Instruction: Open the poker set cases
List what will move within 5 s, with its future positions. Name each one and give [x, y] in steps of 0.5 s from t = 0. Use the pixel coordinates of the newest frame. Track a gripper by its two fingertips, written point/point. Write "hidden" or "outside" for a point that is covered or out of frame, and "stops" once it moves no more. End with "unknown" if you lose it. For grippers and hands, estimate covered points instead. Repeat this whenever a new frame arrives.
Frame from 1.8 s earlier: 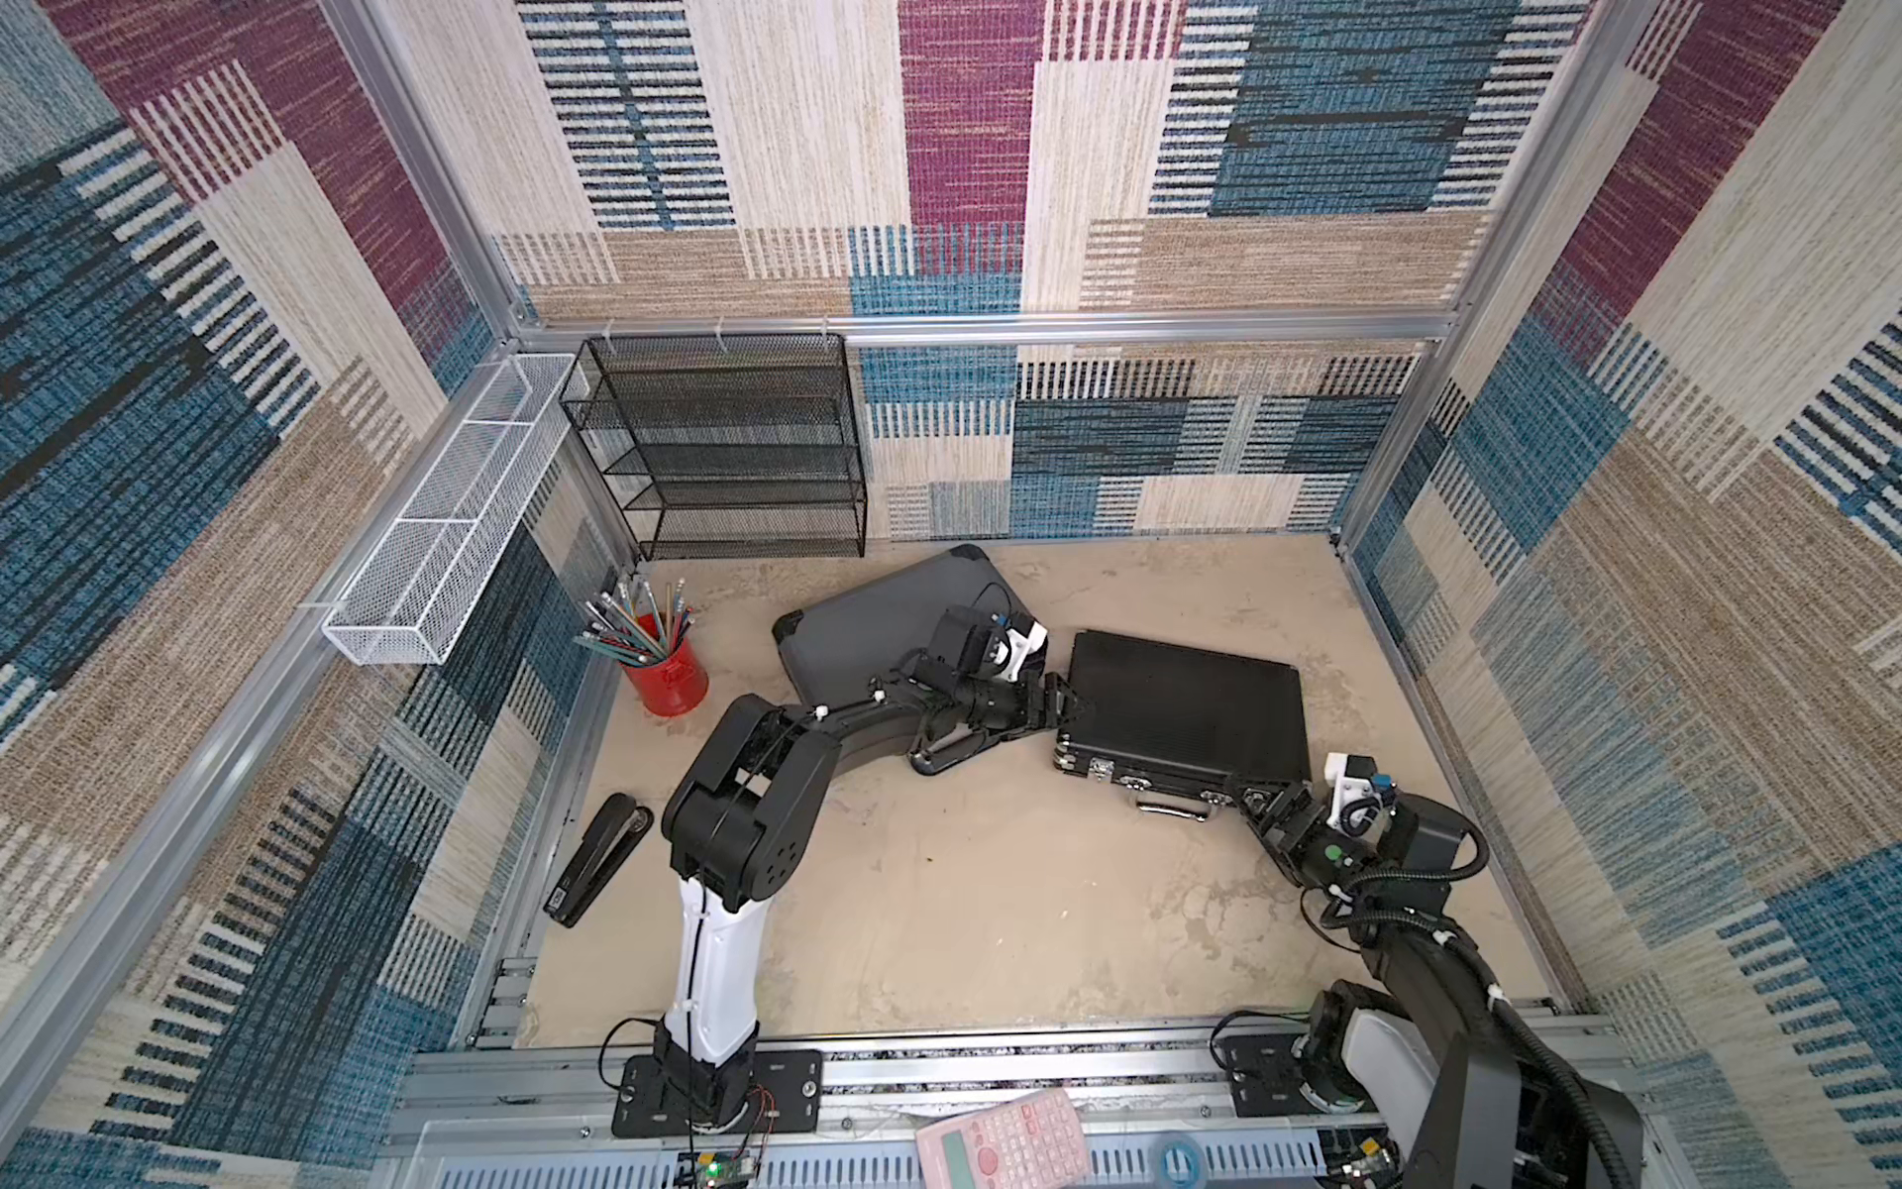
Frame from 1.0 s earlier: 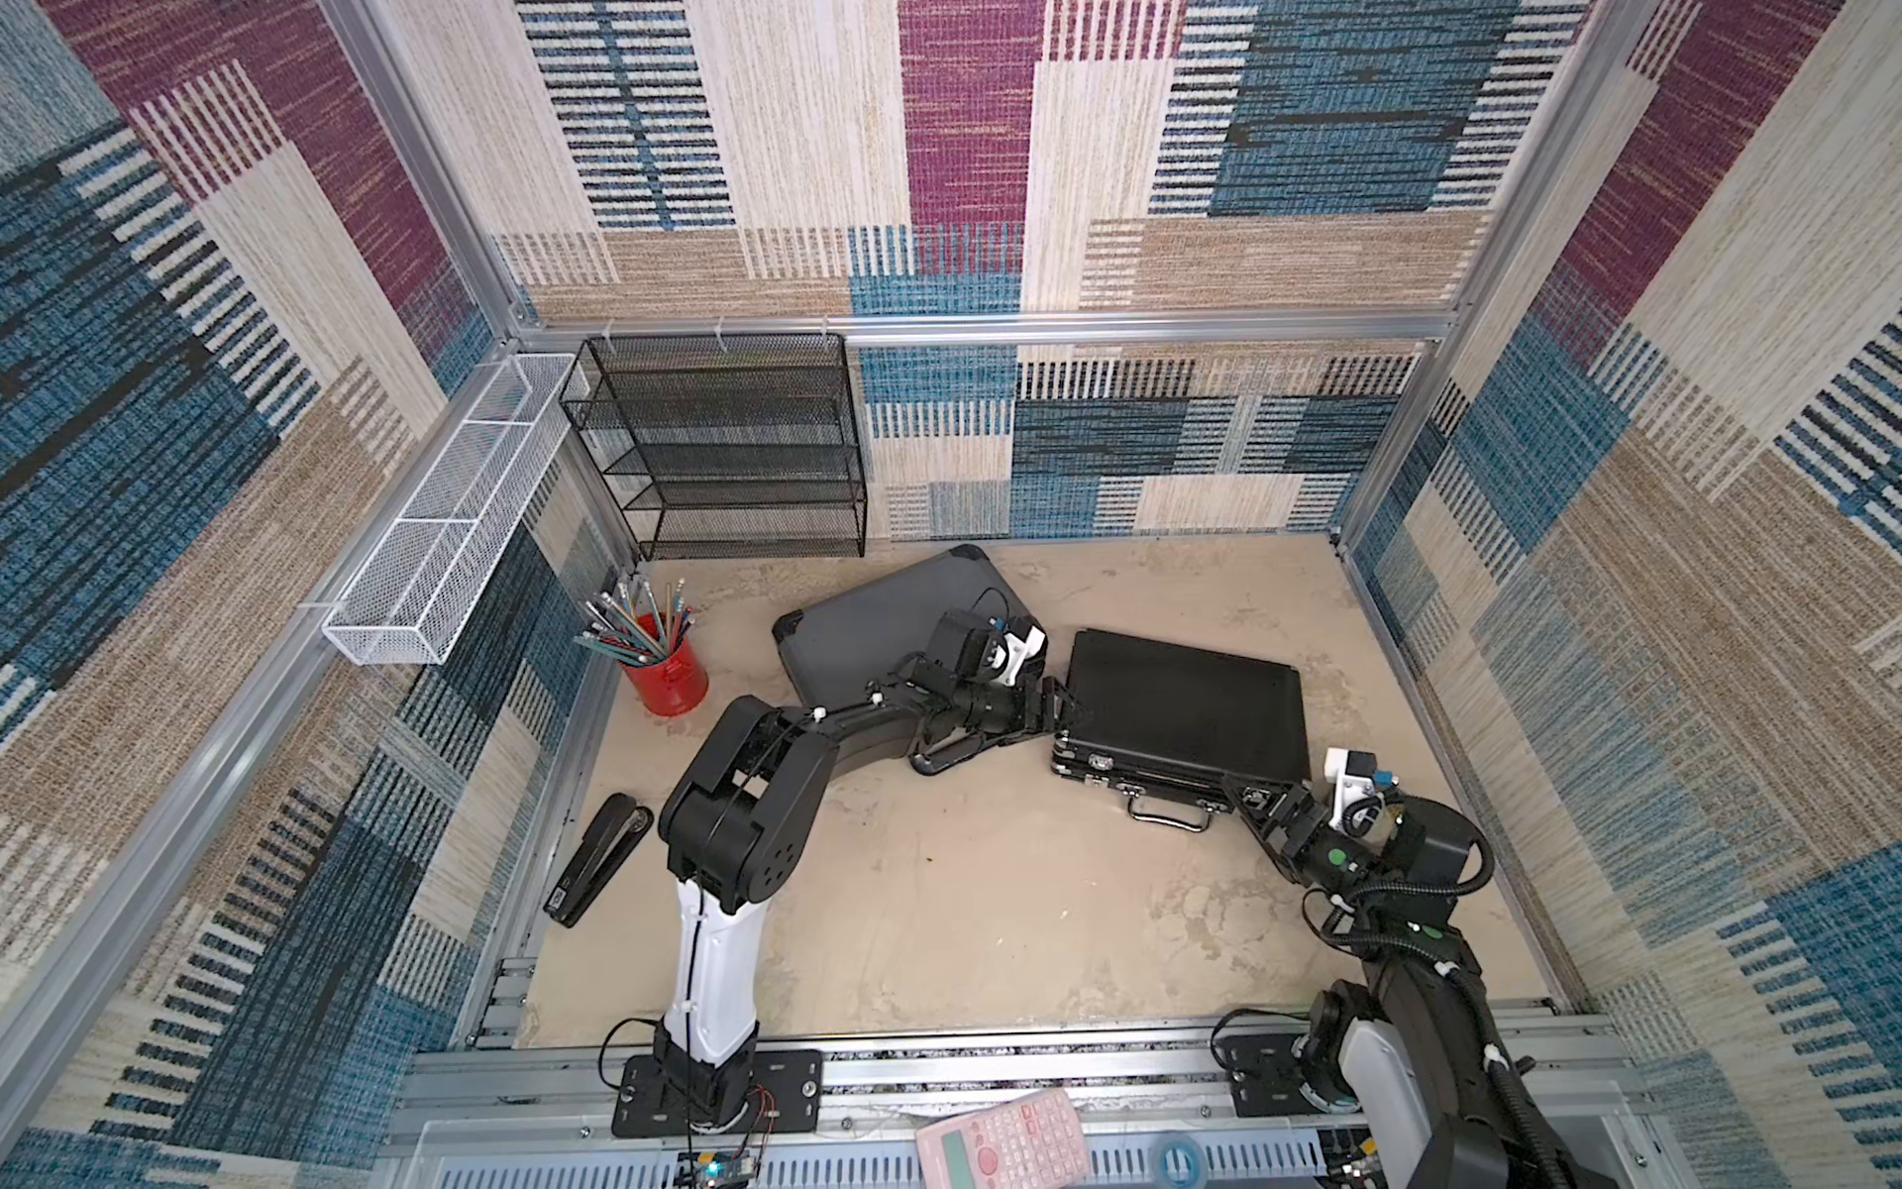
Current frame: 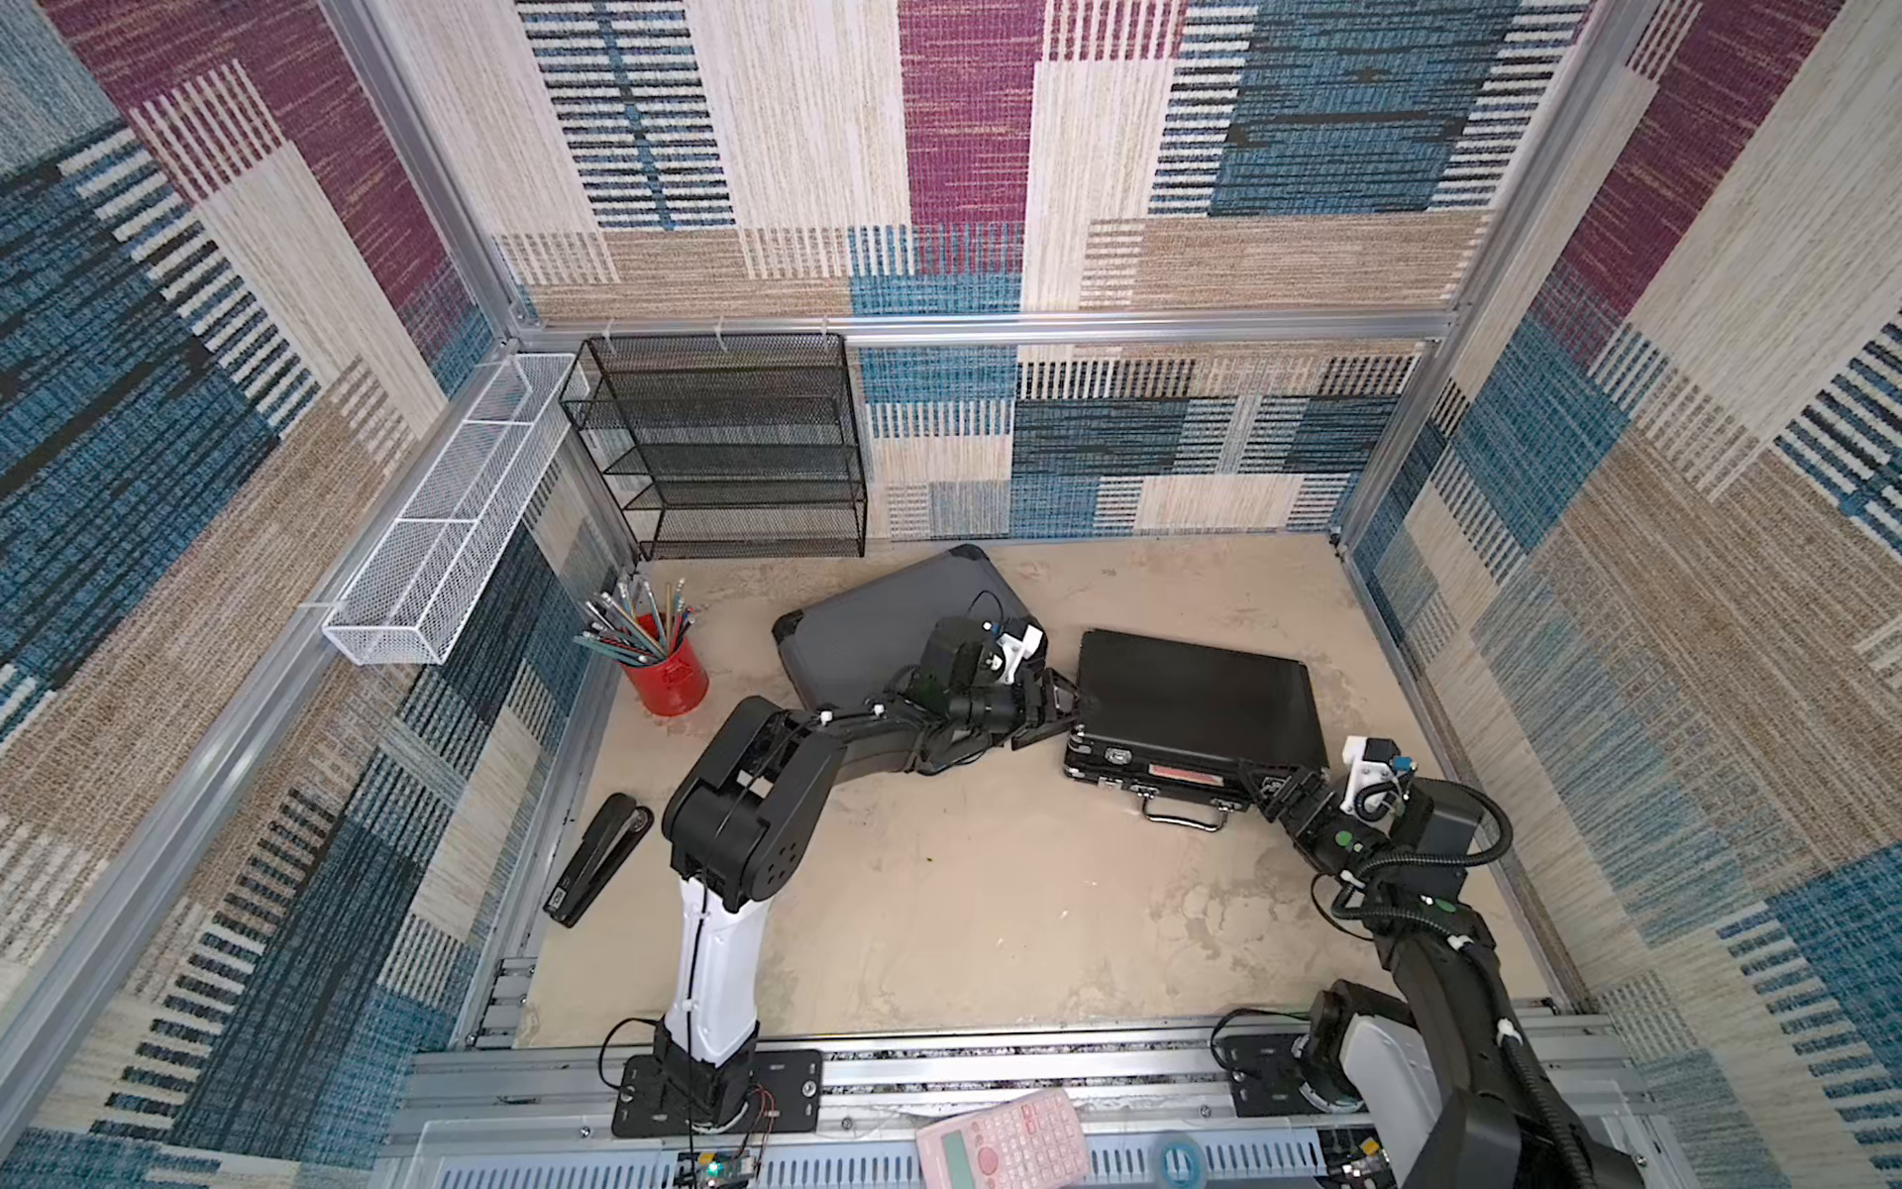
robot's right gripper: [1240, 767]/[1273, 803] [1244, 755]/[1276, 792] [1245, 754]/[1277, 790] [1245, 754]/[1278, 790] [1243, 766]/[1280, 801] [1244, 749]/[1275, 777] [1248, 741]/[1268, 763] [1265, 710]/[1294, 741] [1295, 716]/[1346, 757] [1293, 732]/[1334, 776] [1287, 713]/[1318, 753]

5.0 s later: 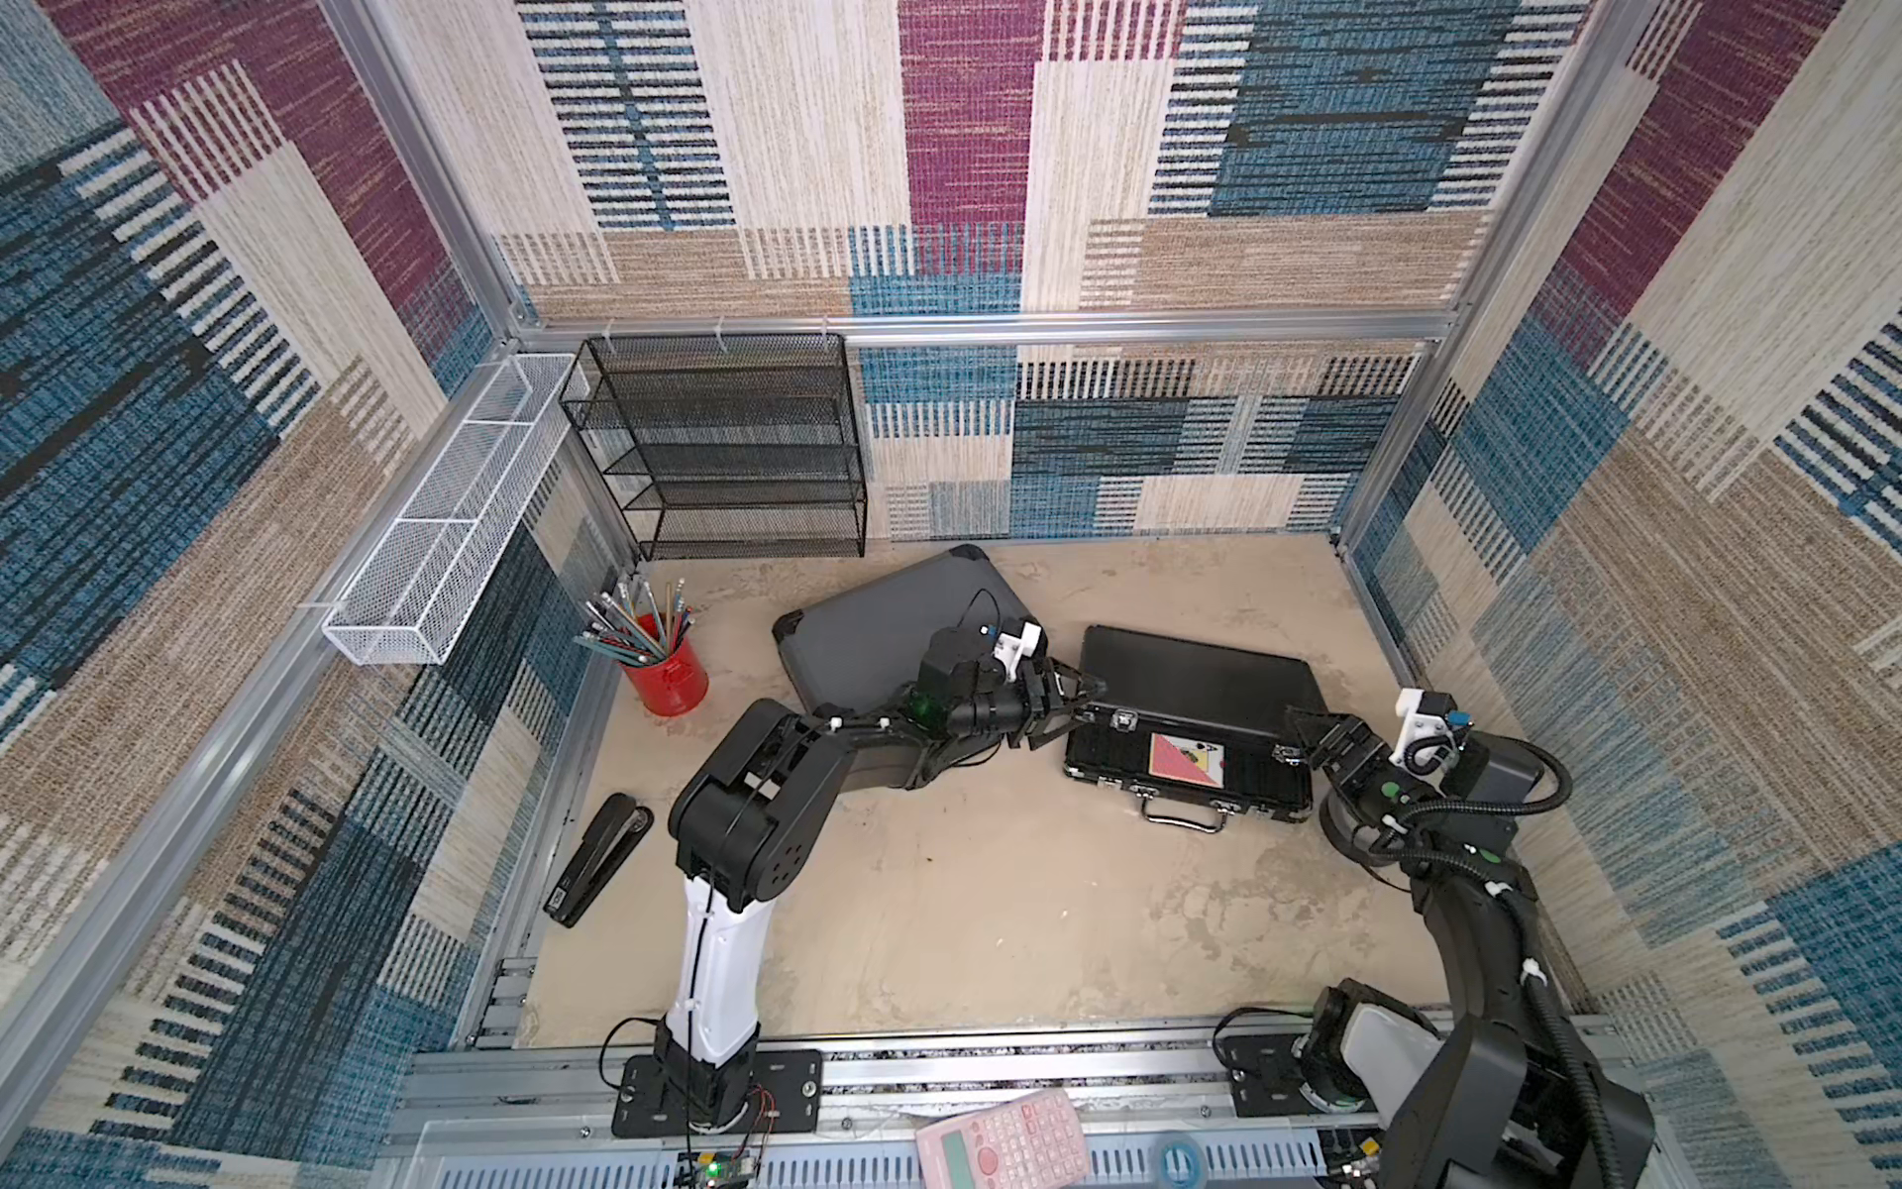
black poker case: [1195, 725] [1195, 723] [1192, 718] [1192, 726] [1192, 728] [1192, 728] [1194, 723] [1196, 718] [1198, 713] [1202, 687] [1207, 660]
robot's left gripper: [1087, 715]/[1107, 688] [1074, 713]/[1104, 687] [1042, 746]/[1086, 728] [1047, 759]/[1091, 748] [1067, 742]/[1105, 726] [1073, 731]/[1106, 709] [1082, 719]/[1111, 696] [1080, 718]/[1110, 695] [1058, 720]/[1094, 702] [1055, 736]/[1099, 721] [1055, 741]/[1102, 727]
robot's right gripper: [1287, 713]/[1318, 753] [1299, 683]/[1330, 720] [1316, 644]/[1349, 680] [1328, 613]/[1361, 650] [1322, 659]/[1362, 702] [1313, 705]/[1356, 751] [1292, 725]/[1325, 770] [1295, 694]/[1319, 736] [1319, 631]/[1338, 670] [1349, 564]/[1367, 603] [1363, 533]/[1379, 574]

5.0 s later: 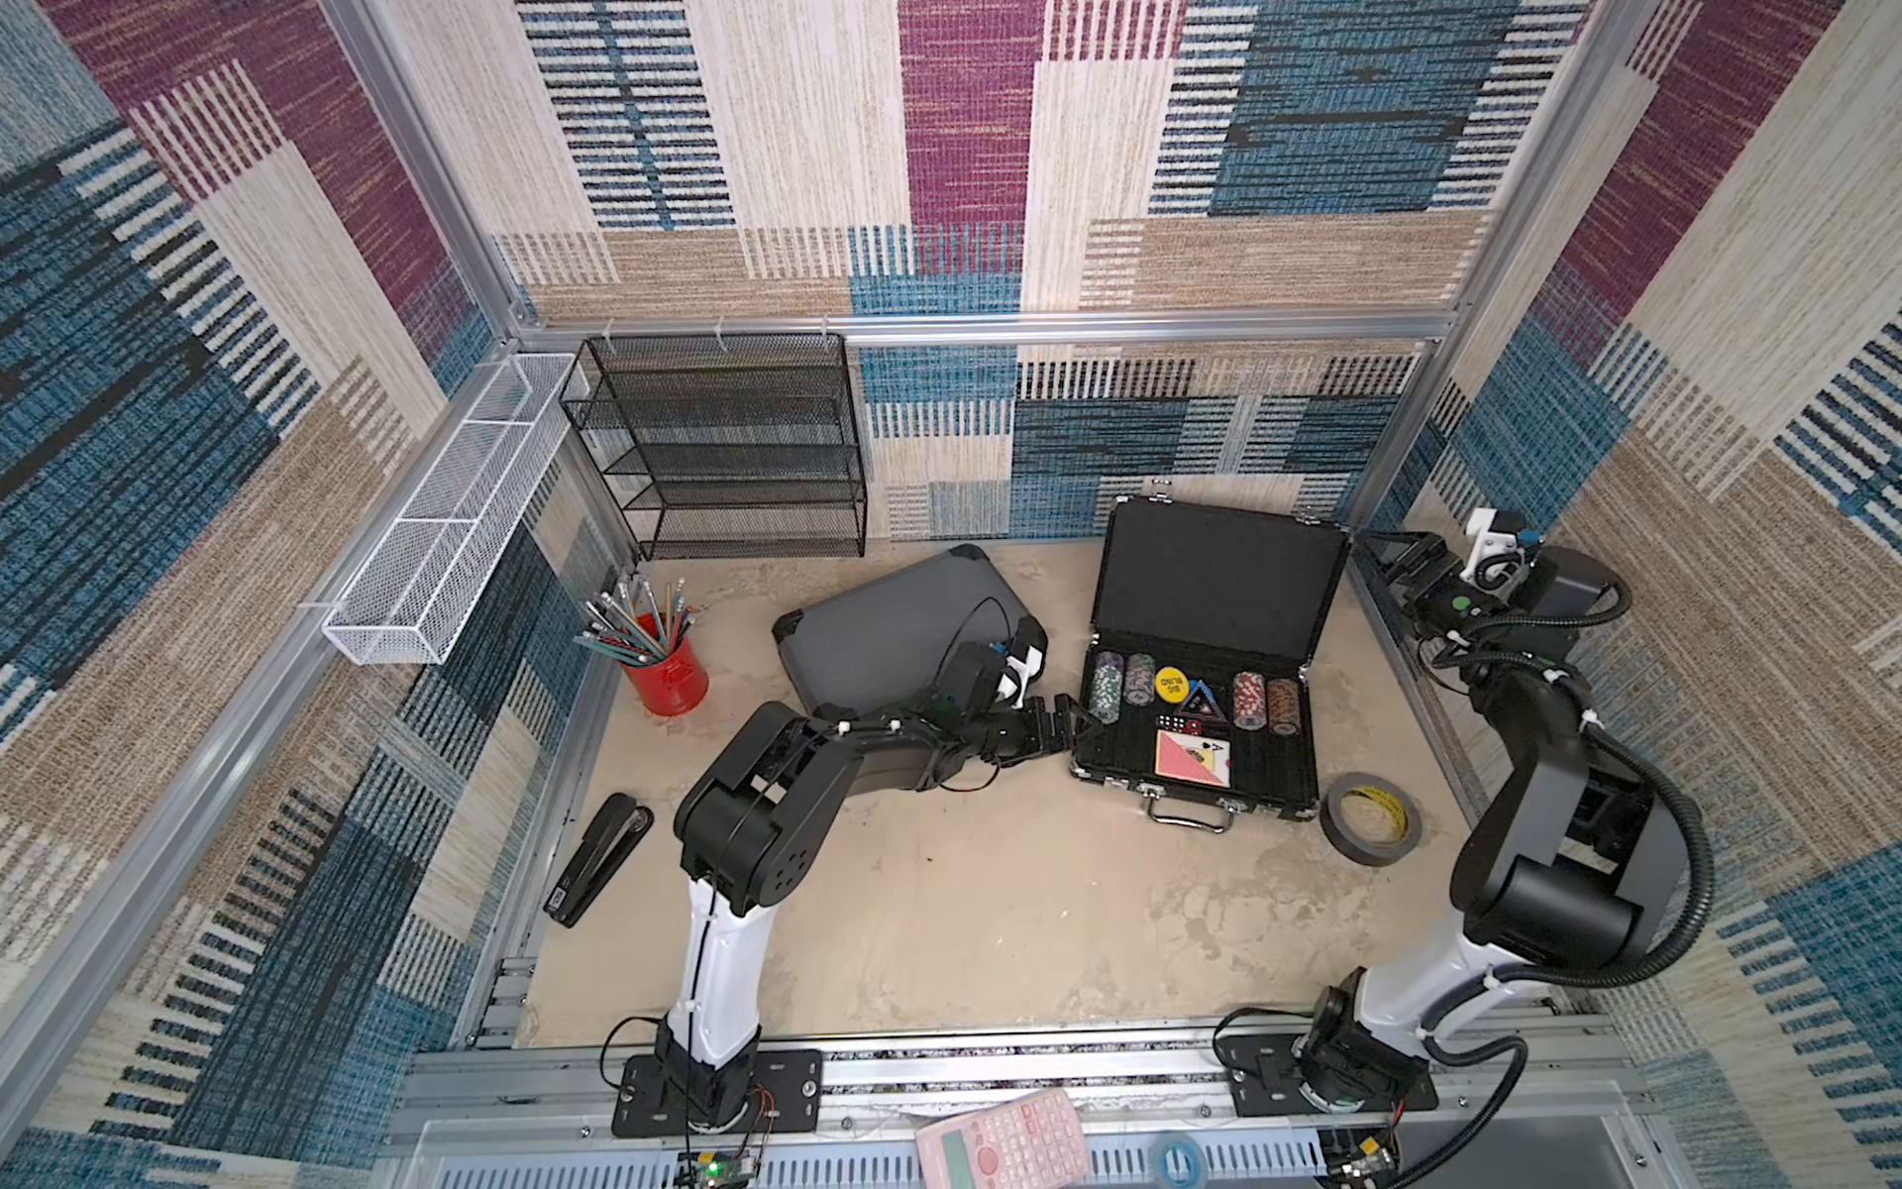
black poker case: [1207, 660] [1207, 660] [1207, 660] [1216, 660] [1223, 652] [1228, 644] [1229, 635] stops
robot's left gripper: [1055, 741]/[1102, 727] [1063, 739]/[1109, 725] [1079, 738]/[1121, 725] [1093, 748]/[1122, 741] [1102, 748]/[1119, 744] [1112, 734]/[1128, 729] [1116, 714]/[1138, 708] [1097, 704]/[1141, 697] [1062, 697]/[1123, 693] [1029, 691]/[1095, 691] [967, 687]/[1037, 687]
robot's right gripper: [1363, 533]/[1379, 574] [1364, 534]/[1382, 575] [1330, 635]/[1354, 672] [1301, 674]/[1323, 700] [1297, 676]/[1321, 701] [1296, 659]/[1320, 683] [1296, 639]/[1323, 665] [1295, 621]/[1333, 657] [1300, 605]/[1338, 642] [1233, 604]/[1271, 623] [1138, 613]/[1175, 620]

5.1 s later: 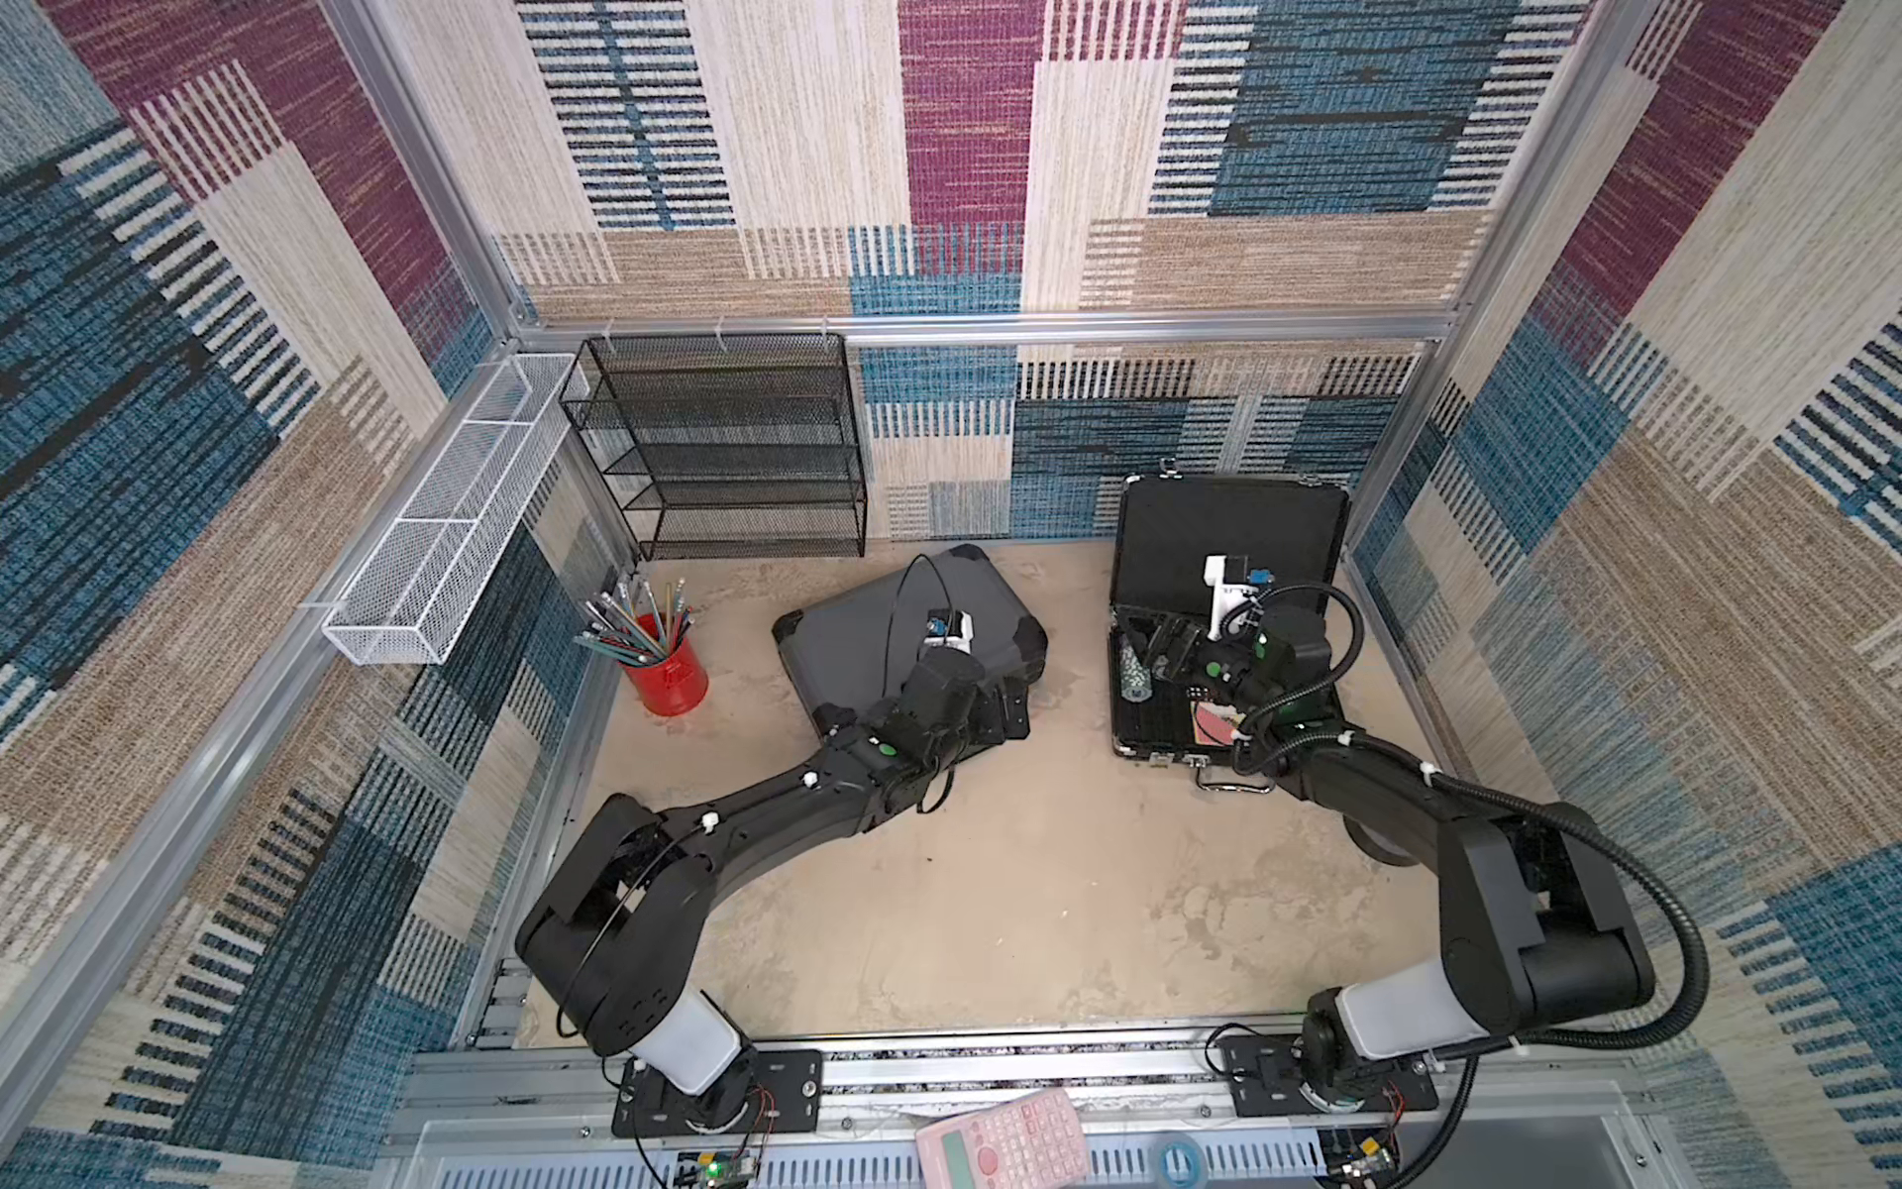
grey poker case: [909, 654] [909, 654] [909, 654] [909, 654] [909, 654] [909, 654] [916, 662] [923, 670] [930, 678] [934, 687] [938, 695]
robot's left gripper: [953, 686]/[1024, 684] [867, 698]/[941, 686] [804, 722]/[876, 698] [801, 732]/[864, 701] [816, 717]/[868, 686] [817, 716]/[864, 690] [818, 713]/[861, 688] [819, 705]/[860, 682] [818, 699]/[859, 676] [825, 697]/[866, 677] [819, 721]/[875, 698]
robot's right gripper: [1120, 612]/[1156, 618] [1047, 605]/[1081, 610] [1014, 606]/[1047, 612] [1005, 613]/[1035, 620] [1001, 619]/[1028, 626] [1007, 621]/[1027, 624] [1010, 631]/[1030, 633] [1023, 661]/[1044, 665] [1026, 685]/[1047, 690] [1036, 706]/[1058, 712] [1023, 714]/[1065, 722]

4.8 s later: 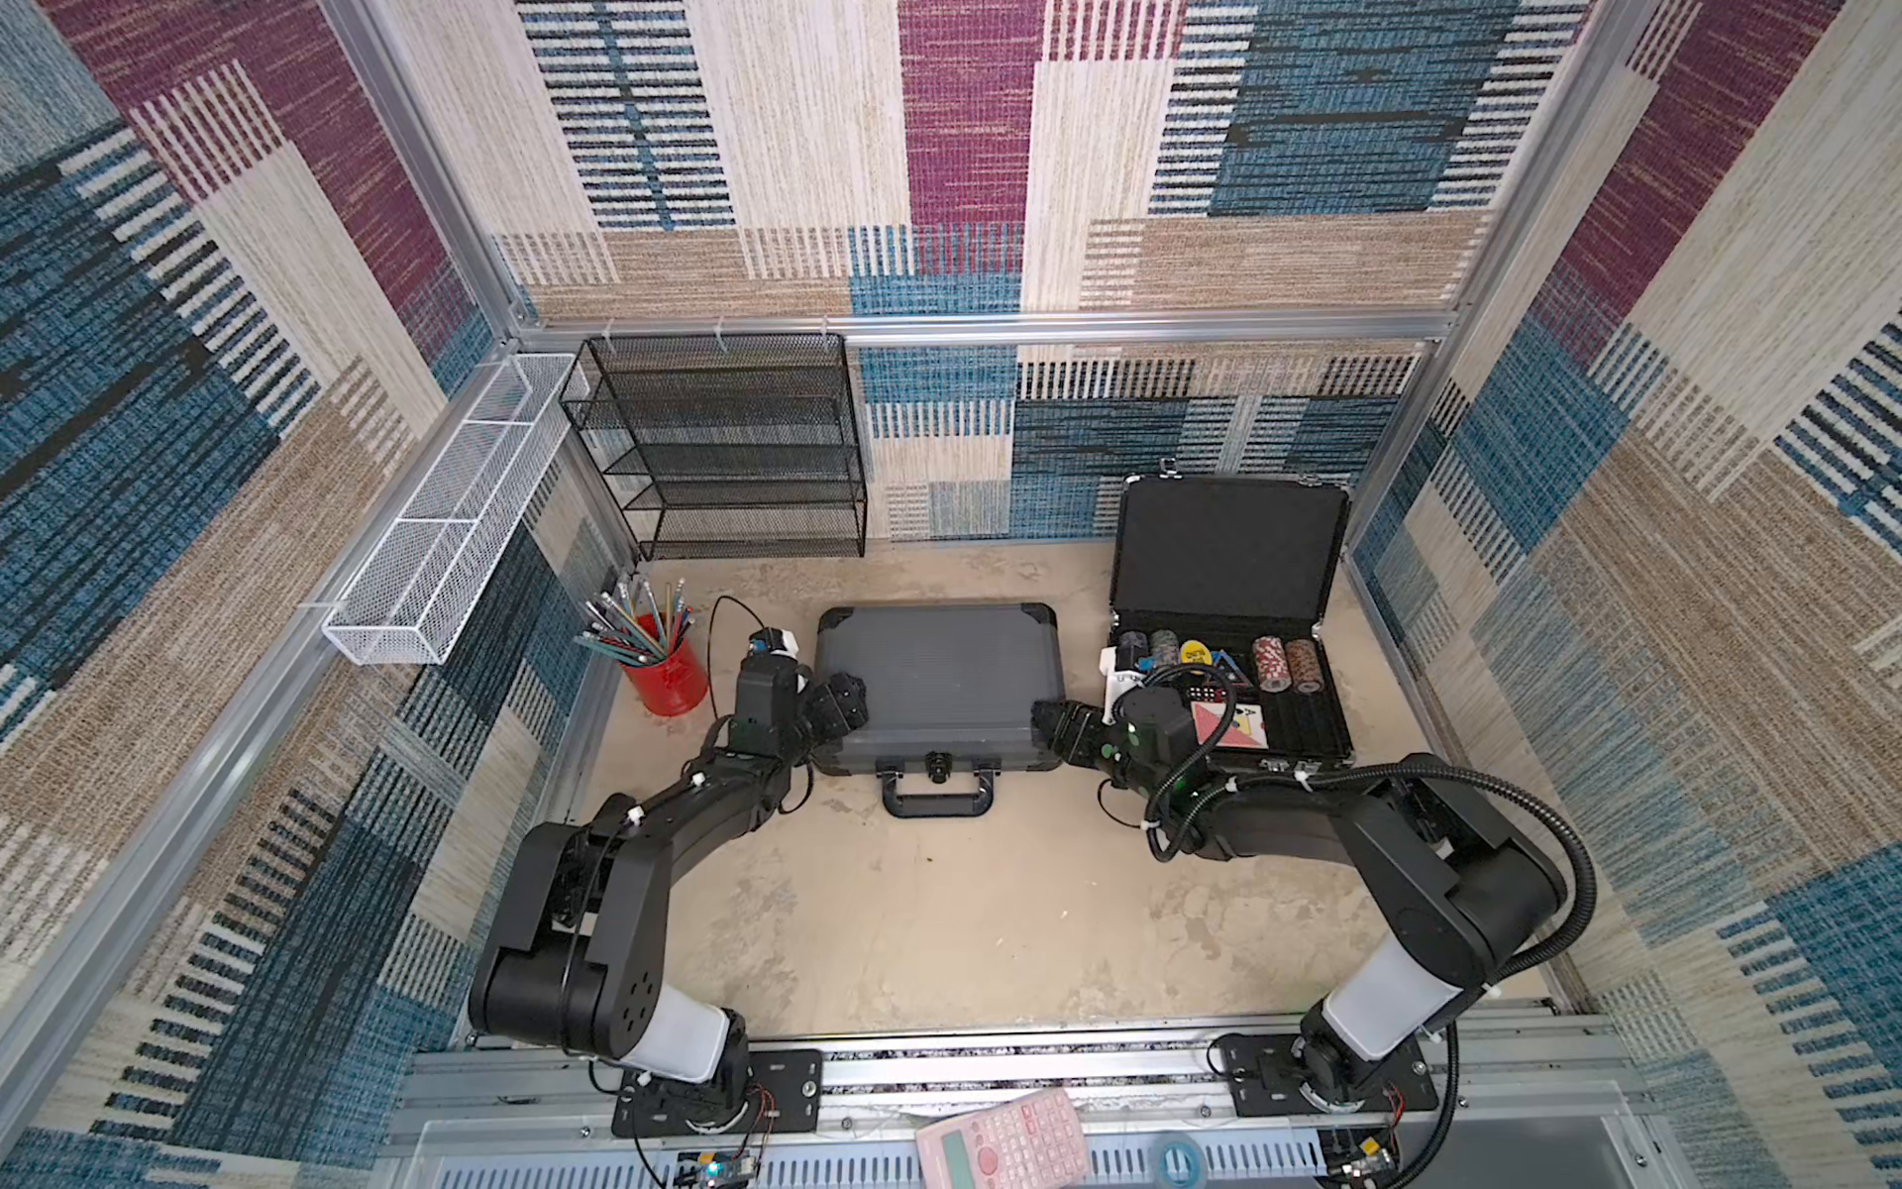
robot's left gripper: [821, 708]/[869, 687] [817, 725]/[878, 701] [808, 742]/[872, 718] [827, 793]/[892, 767] [849, 828]/[908, 806] [880, 834]/[929, 811] [903, 827]/[941, 807] [913, 829]/[943, 807] [927, 829]/[941, 811] [925, 825]/[934, 811] [924, 813]/[934, 798]
robot's right gripper: [1030, 710]/[1060, 718] [1020, 719]/[1072, 725] [1047, 752]/[1095, 752] [1040, 804]/[1076, 801] [1008, 817]/[1038, 817] [994, 814]/[1021, 819] stops

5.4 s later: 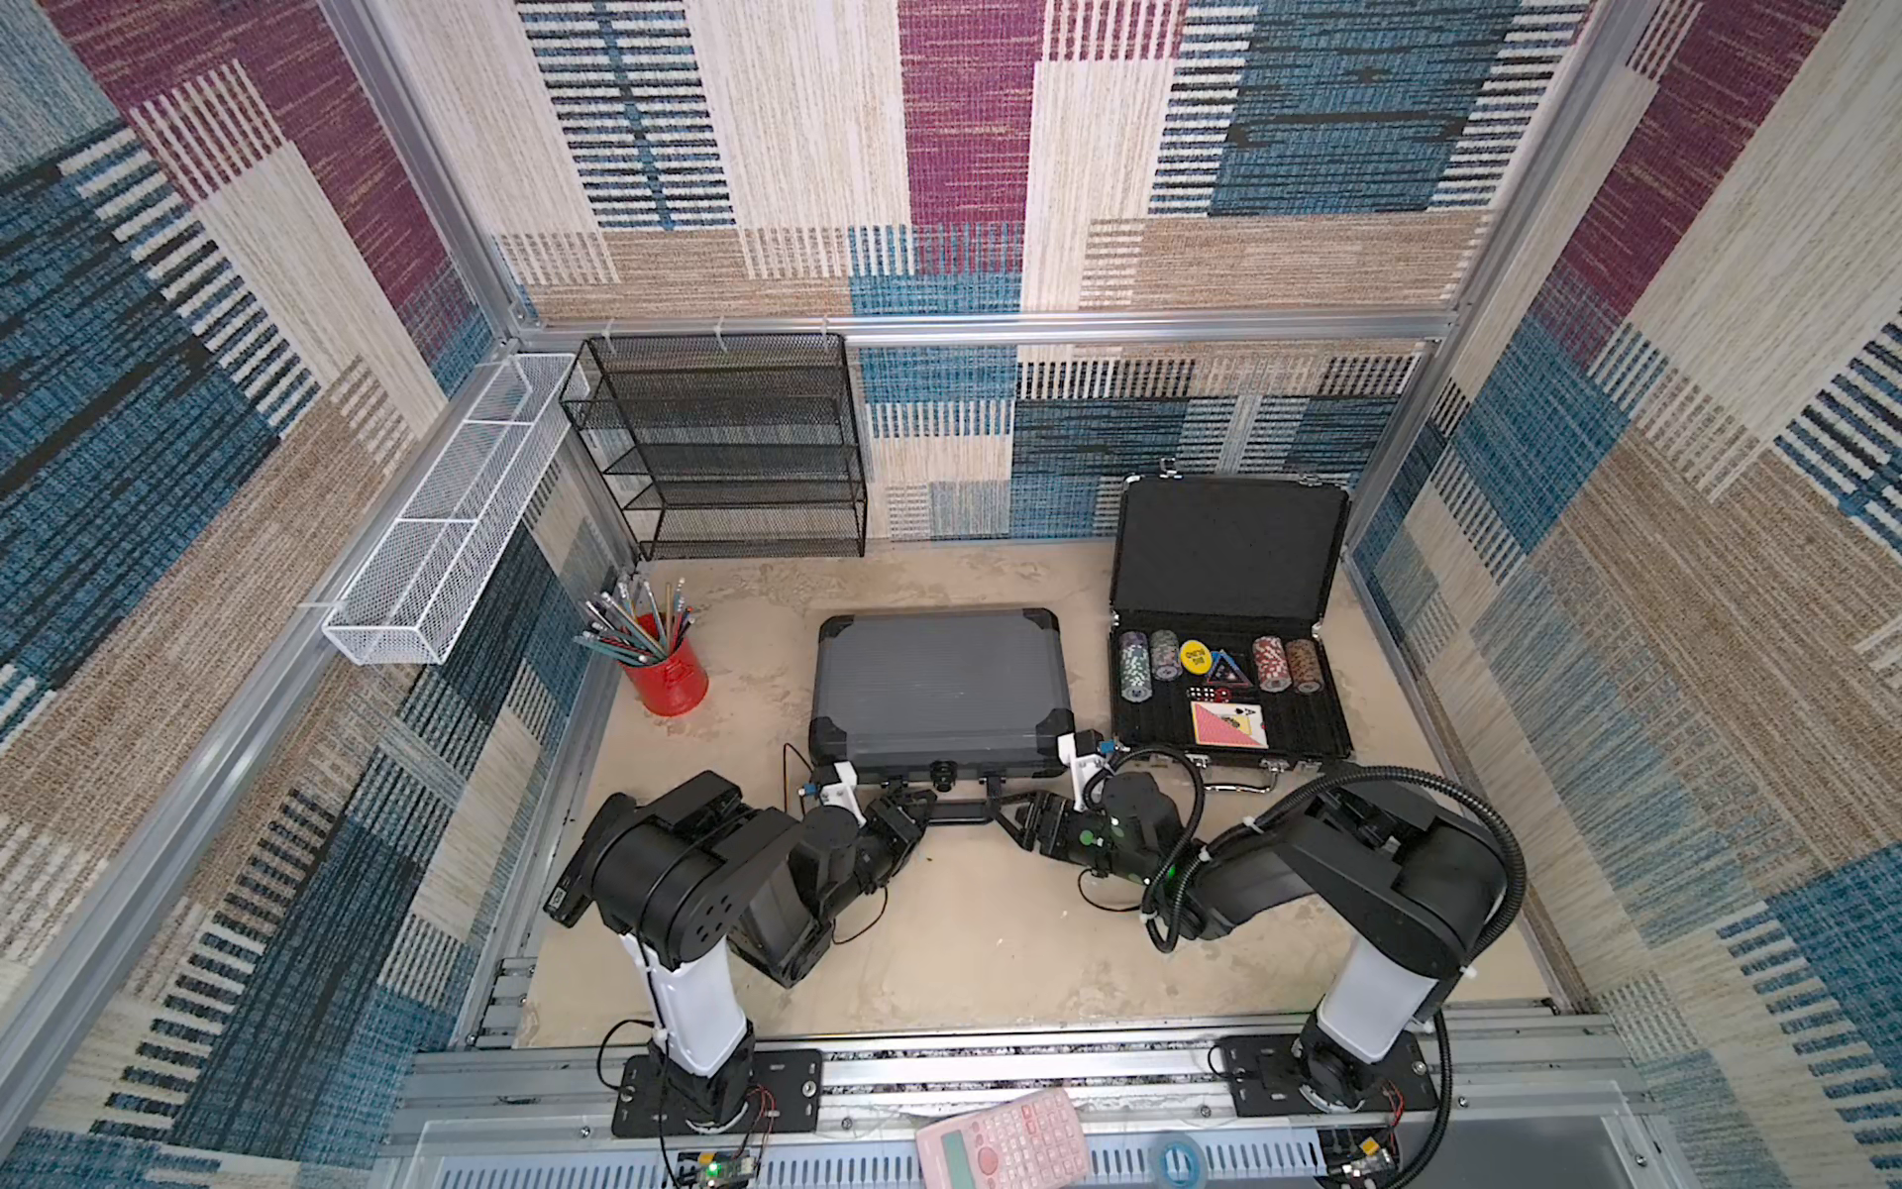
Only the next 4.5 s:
robot's left gripper: [925, 809]/[933, 795] [924, 802]/[931, 789] [924, 797]/[928, 785] [926, 791]/[929, 779] [938, 750]/[939, 740] [954, 729]/[954, 720] [953, 751]/[953, 742] stops
robot's right gripper: [990, 806]/[1017, 815] [989, 806]/[1017, 814] [989, 802]/[1018, 812] [988, 799]/[1022, 809] [992, 779]/[1021, 784] [988, 760]/[1010, 768] [977, 748]/[996, 761] [969, 751]/[989, 765] stops

